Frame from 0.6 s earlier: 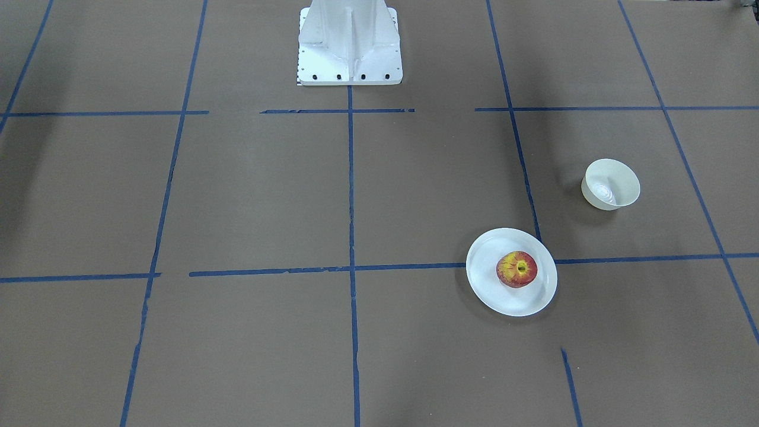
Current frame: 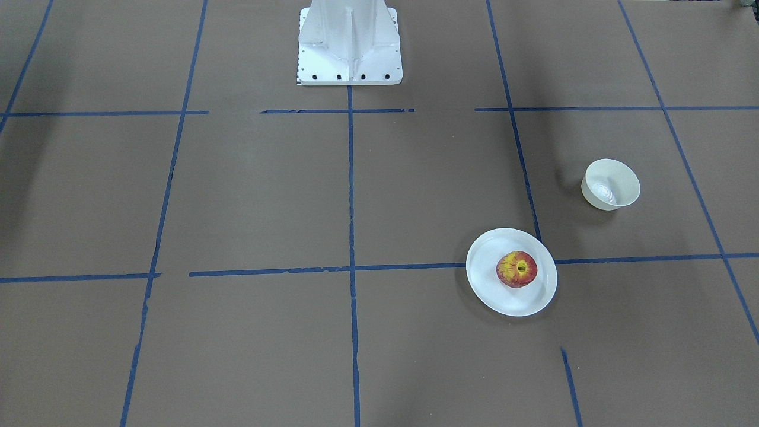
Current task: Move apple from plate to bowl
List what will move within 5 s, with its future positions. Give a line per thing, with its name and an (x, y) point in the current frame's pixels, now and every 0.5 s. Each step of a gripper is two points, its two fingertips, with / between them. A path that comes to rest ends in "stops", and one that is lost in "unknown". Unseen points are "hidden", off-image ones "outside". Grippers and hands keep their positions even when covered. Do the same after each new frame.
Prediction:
red and yellow apple: (517, 269) (517, 269) (517, 269) (517, 269) (517, 269) (517, 269) (517, 269) (525, 271) (547, 274) (581, 250) (621, 215)
robot's left gripper: outside outside (752, 201)/(702, 195) (596, 238)/(550, 237) (553, 249)/(509, 252) (543, 261)/(501, 265) (536, 265)/(495, 269) (531, 267)/(495, 270) (544, 274)/(513, 277) (611, 244)/(577, 244) (659, 193)/(626, 192)

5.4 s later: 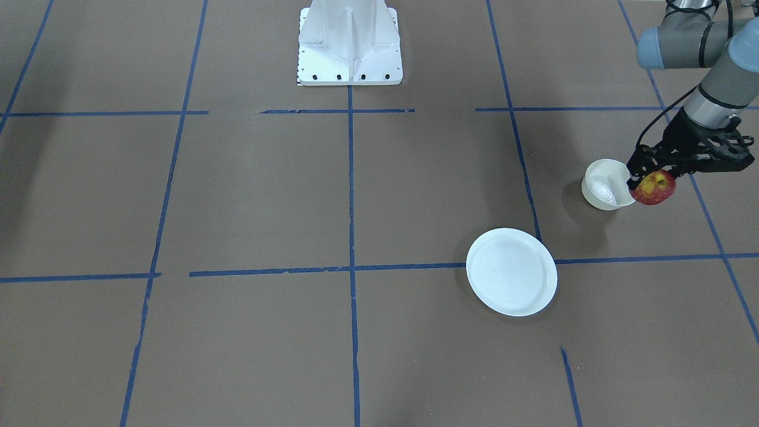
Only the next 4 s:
red and yellow apple: (653, 186) (639, 188) (625, 189) (611, 191) stops
robot's left gripper: (660, 188)/(630, 188) (631, 185)/(603, 186) (625, 183)/(597, 184) (628, 181)/(592, 182) (692, 187)/(648, 183) outside outside outside outside

